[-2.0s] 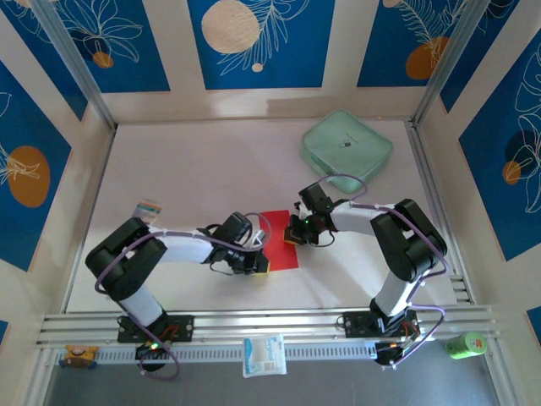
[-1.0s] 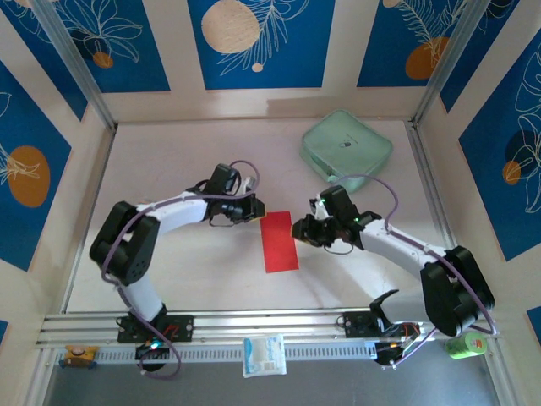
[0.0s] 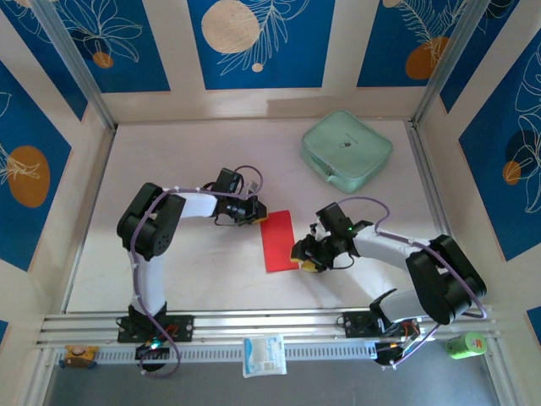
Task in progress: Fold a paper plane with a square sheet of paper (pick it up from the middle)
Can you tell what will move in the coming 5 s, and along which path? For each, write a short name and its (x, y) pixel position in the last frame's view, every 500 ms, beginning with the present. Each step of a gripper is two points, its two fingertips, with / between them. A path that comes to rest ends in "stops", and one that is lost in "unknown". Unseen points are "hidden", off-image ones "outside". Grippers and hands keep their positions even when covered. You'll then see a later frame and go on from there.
robot's right gripper: (293, 260)/(303, 266) (292, 263)/(302, 269) (291, 261)/(299, 266) (293, 260)/(302, 266) (292, 262)/(300, 267) (288, 257)/(297, 262) (291, 260)/(301, 266) (288, 261)/(297, 266) (282, 257)/(291, 263) (274, 270)/(284, 277) (277, 261)/(286, 269)

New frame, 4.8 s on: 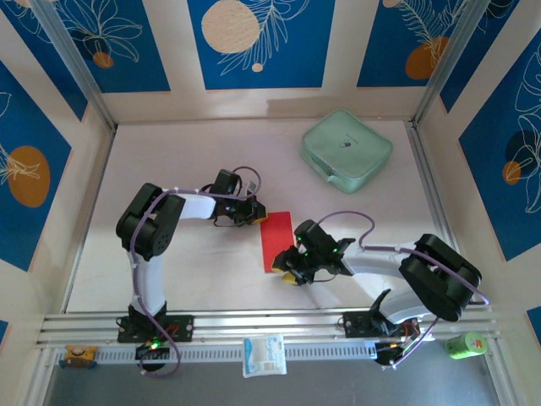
robot's left gripper: (267, 219)/(268, 218) (267, 219)/(268, 218) (267, 219)/(268, 218) (267, 219)/(268, 218) (267, 219)/(268, 218) (267, 219)/(268, 218) (267, 218)/(269, 217) (259, 197)/(267, 194) (250, 220)/(257, 220) (269, 239)/(277, 245) (281, 257)/(294, 274)
robot's right gripper: (275, 268)/(285, 276) (278, 260)/(288, 268) (276, 250)/(290, 259) (281, 240)/(295, 248) (283, 238)/(293, 244) (284, 234)/(293, 240) (286, 238)/(290, 240) (285, 244)/(285, 244) (278, 242)/(282, 245) (281, 238)/(281, 239) (280, 239)/(281, 240)

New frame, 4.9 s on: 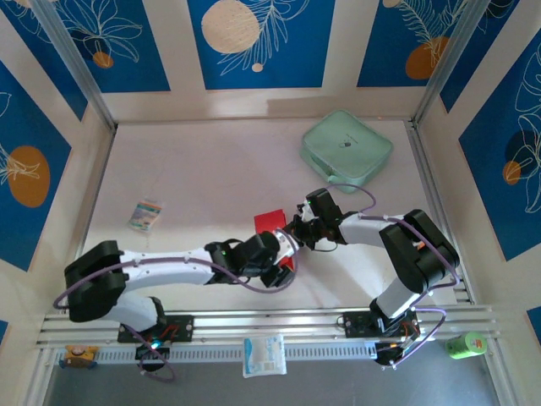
robot's left gripper: (278, 258)/(289, 272) (275, 252)/(287, 267) (281, 258)/(282, 259) (281, 249)/(281, 250) (286, 248)/(286, 248) (282, 251)/(283, 251) (271, 252)/(272, 252) (269, 252)/(270, 252) (269, 253)/(269, 253) (264, 249)/(265, 250) (264, 250)/(264, 250)
robot's right gripper: (280, 239)/(281, 239) (280, 240)/(281, 240) (279, 239)/(282, 241) (301, 228)/(308, 235) (299, 248)/(301, 249) (293, 257)/(293, 257) (293, 258)/(293, 258) (292, 258)/(292, 258) (286, 260)/(286, 260) stops

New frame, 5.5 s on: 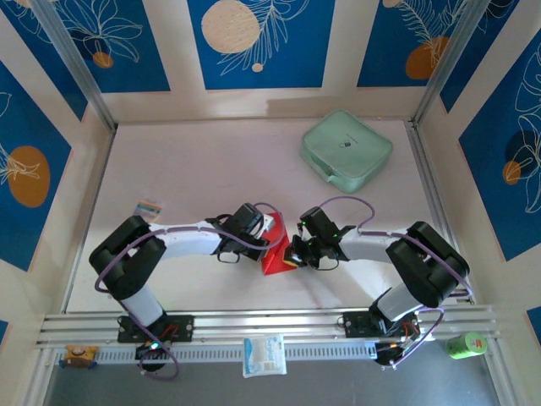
robot's right gripper: (286, 259)/(286, 260) (286, 259)/(286, 260) (286, 259)/(286, 259) (279, 249)/(280, 249) (273, 245)/(273, 245) (276, 251)/(276, 251) (275, 243)/(276, 243) (281, 245)/(281, 245) (285, 240)/(285, 240) (281, 237)/(282, 237) (282, 243)/(282, 243)

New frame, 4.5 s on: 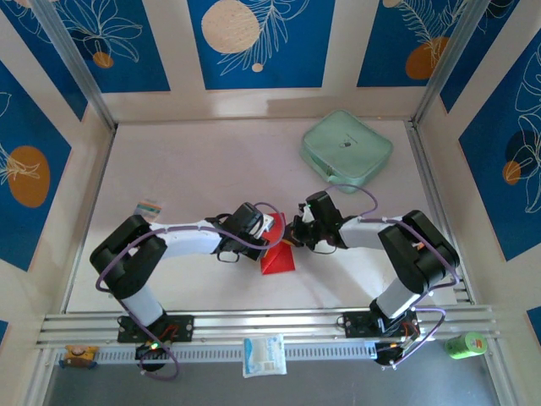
robot's left gripper: (263, 250)/(264, 250) (263, 250)/(264, 250) (263, 250)/(264, 250) (263, 250)/(263, 250) (263, 250)/(264, 250) (263, 238)/(267, 239) (275, 258)/(276, 258) (274, 264)/(274, 264) (269, 267)/(270, 267) (265, 270)/(266, 270) (265, 265)/(266, 265)
robot's right gripper: (282, 237)/(282, 237) (281, 243)/(282, 243) (285, 239)/(285, 239) (275, 244)/(275, 244) (277, 250)/(277, 250) stops

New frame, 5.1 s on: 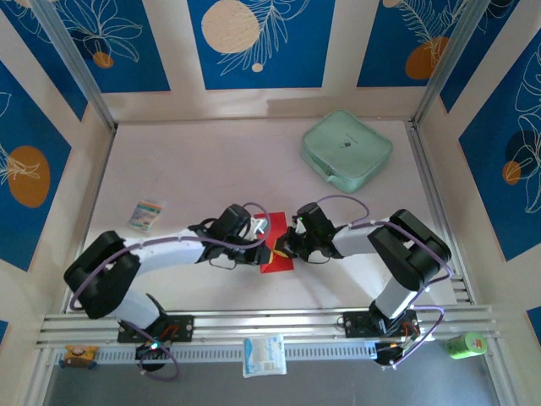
robot's right gripper: (276, 249)/(276, 249) (276, 248)/(276, 249) (273, 251)/(273, 251) (273, 249)/(273, 249) (273, 248)/(273, 248) (279, 243)/(279, 243) (290, 233)/(291, 234) (280, 236)/(281, 236) (281, 240)/(282, 240) stops

